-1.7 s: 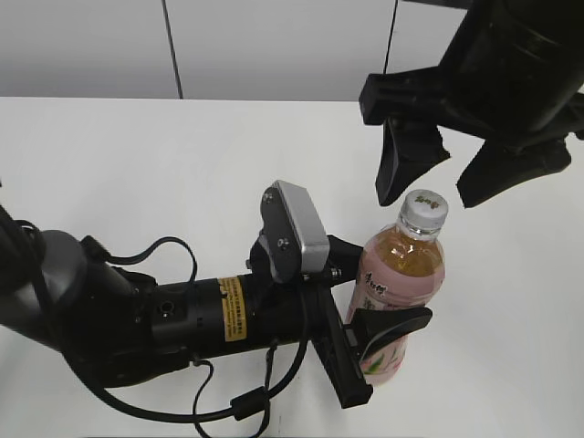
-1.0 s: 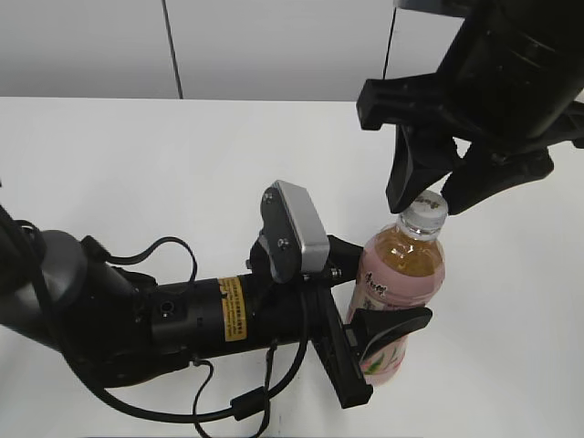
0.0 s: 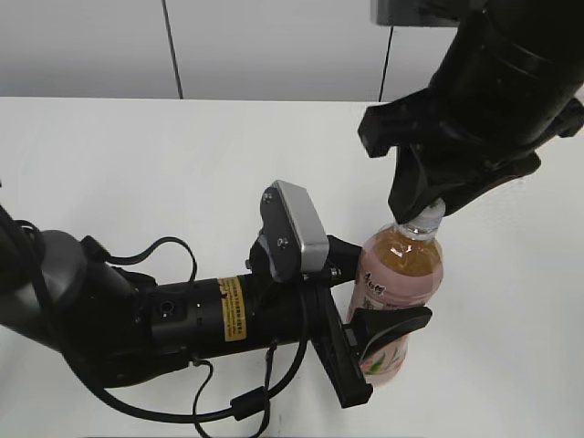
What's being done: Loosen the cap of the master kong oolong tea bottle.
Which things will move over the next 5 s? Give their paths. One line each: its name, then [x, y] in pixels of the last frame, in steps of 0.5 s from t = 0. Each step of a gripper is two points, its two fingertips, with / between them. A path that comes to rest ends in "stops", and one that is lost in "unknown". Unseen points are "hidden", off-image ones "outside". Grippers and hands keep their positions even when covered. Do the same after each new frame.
pink-labelled oolong tea bottle: [394, 291] [394, 289] [389, 283] [377, 271] [365, 260] [359, 254] [361, 256] [361, 256] [361, 256] [356, 255] [352, 254]
white bottle cap: [422, 211] [422, 207] [440, 216] [487, 241] [533, 267] [545, 297] [495, 332] [496, 331] stops
robot's left gripper: [403, 272]/[423, 310] [403, 272]/[423, 310] [402, 270]/[423, 308] [397, 264]/[417, 300] [363, 232]/[384, 262] [366, 236]/[386, 268] [368, 237]/[387, 270] [368, 237]/[387, 270] [368, 237]/[387, 270] [367, 237]/[387, 271] [362, 223]/[389, 264]
robot's right gripper: [400, 212]/[430, 206] [420, 223]/[416, 194] [432, 197]/[422, 166] [452, 156]/[454, 127] [501, 173]/[522, 157] [521, 313]/[544, 299] [477, 343]/[498, 331] [495, 337]/[517, 329] [483, 329]/[518, 318] [474, 330]/[516, 320] [473, 330]/[515, 320]

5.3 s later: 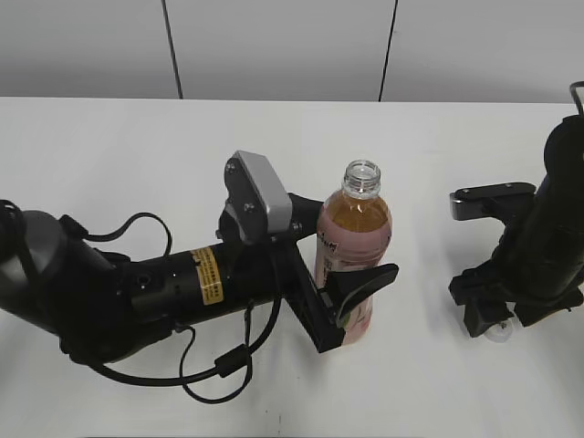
robot's left gripper: [361, 223]/[389, 265] [322, 252]/[349, 291] [300, 229]/[329, 268] [258, 239]/[289, 275] [257, 230]/[289, 266] [255, 209]/[289, 245] [251, 200]/[285, 235] [242, 226]/[275, 260] [176, 211]/[215, 228] [105, 213]/[147, 217] [2, 198]/[49, 208]
robot's right gripper: [473, 332]/[516, 322] [475, 335]/[518, 325] [482, 320]/[526, 310] [525, 303]/[573, 290] outside outside outside stops

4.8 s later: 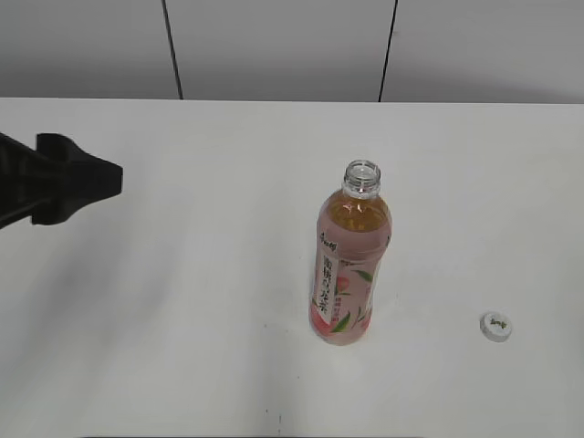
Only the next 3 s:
robot's left gripper: [65, 172]/[110, 176] outside outside stops

